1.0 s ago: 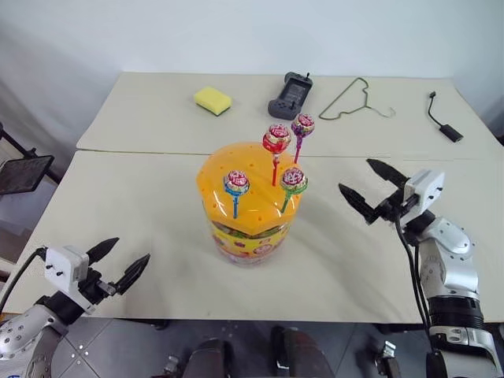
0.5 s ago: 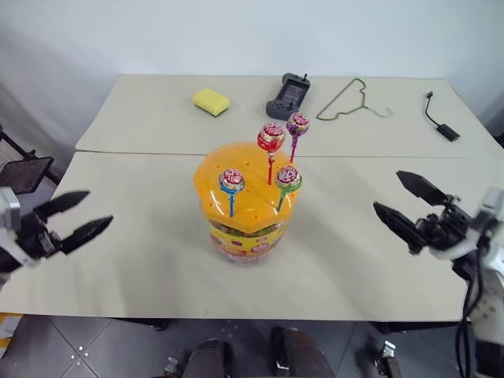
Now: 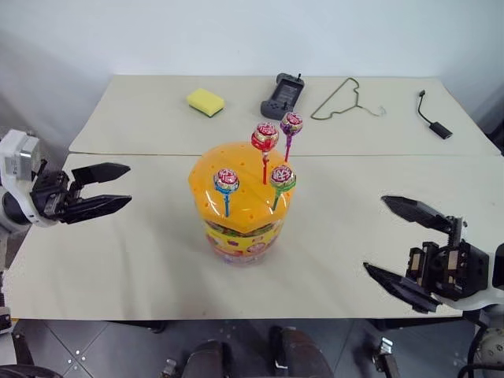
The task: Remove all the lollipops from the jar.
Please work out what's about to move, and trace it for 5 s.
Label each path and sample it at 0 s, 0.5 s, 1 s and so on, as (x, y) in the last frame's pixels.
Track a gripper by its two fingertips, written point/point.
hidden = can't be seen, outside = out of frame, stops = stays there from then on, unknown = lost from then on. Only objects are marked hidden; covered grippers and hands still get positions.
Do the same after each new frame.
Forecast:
blue lollipop: (226, 187) (230, 185) (234, 186) (235, 175) (135, 137) (99, 250) (112, 267) (117, 276) (120, 276) stops
green lollipop: (281, 183) (284, 181) (293, 180) (290, 180) (279, 180) (282, 182) (283, 182) (269, 181) (274, 182) (273, 181) (361, 117)
purple lollipop: (291, 131) (294, 131) (306, 131) (303, 131) (291, 132) (293, 132) (296, 132) (283, 132) (287, 131) (287, 130) (295, 132)
red lollipop: (265, 146) (269, 144) (282, 144) (279, 143) (265, 145) (267, 146) (270, 147) (257, 146) (261, 146) (263, 146) (269, 145)
left gripper: (131, 168)/(132, 198) (204, 162)/(186, 214) (243, 161)/(239, 206) (245, 184)/(245, 190) (146, 142)/(148, 146) (97, 242)/(104, 250) (91, 232)/(109, 255) (130, 177)/(131, 212) (148, 186)/(150, 219) (147, 179)/(148, 214) (156, 163)/(154, 203)
right gripper: (381, 198)/(363, 263) (387, 200)/(366, 274) (389, 195)/(361, 259) (391, 191)/(361, 252) (345, 217)/(339, 291) (334, 226)/(339, 287) (343, 203)/(341, 258) (304, 159)/(302, 208) (280, 169)/(269, 221) (270, 196)/(268, 202) (335, 138)/(333, 145)

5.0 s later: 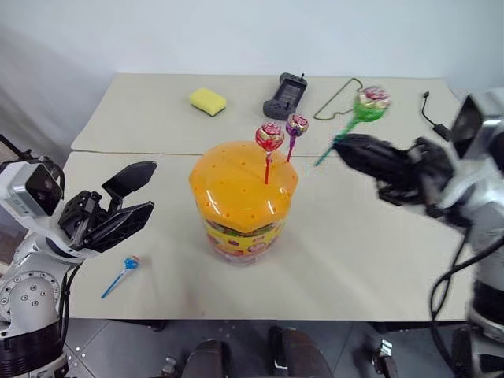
green lollipop: (361, 117) (385, 206) (360, 240) (336, 239) (339, 240) (344, 243) (336, 238) (339, 239) stops
purple lollipop: (295, 132) (296, 130) (296, 129) (299, 131) (301, 127) (406, 151) (417, 220) (358, 185) (356, 189) stops
red lollipop: (269, 145) (269, 144) (271, 143) (274, 145) (273, 147) (281, 150) (261, 145) (269, 143) (306, 154) (352, 167) (397, 180)
left gripper: (156, 163)/(154, 203) (172, 184)/(172, 231) (157, 169)/(161, 208) (169, 151)/(174, 185) (169, 153)/(173, 186) (190, 180)/(188, 231) (194, 183)/(193, 235) (169, 163)/(170, 201) (175, 171)/(175, 212) (182, 182)/(179, 229) (190, 193)/(184, 245)
right gripper: (335, 138)/(333, 145) (384, 203)/(379, 214) (361, 175)/(357, 197) (305, 140)/(300, 162) (290, 143)/(287, 152) (398, 165)/(396, 169) (421, 226)/(420, 231) (316, 149)/(313, 169) (327, 164)/(326, 181) (364, 180)/(362, 190) (400, 196)/(398, 198)

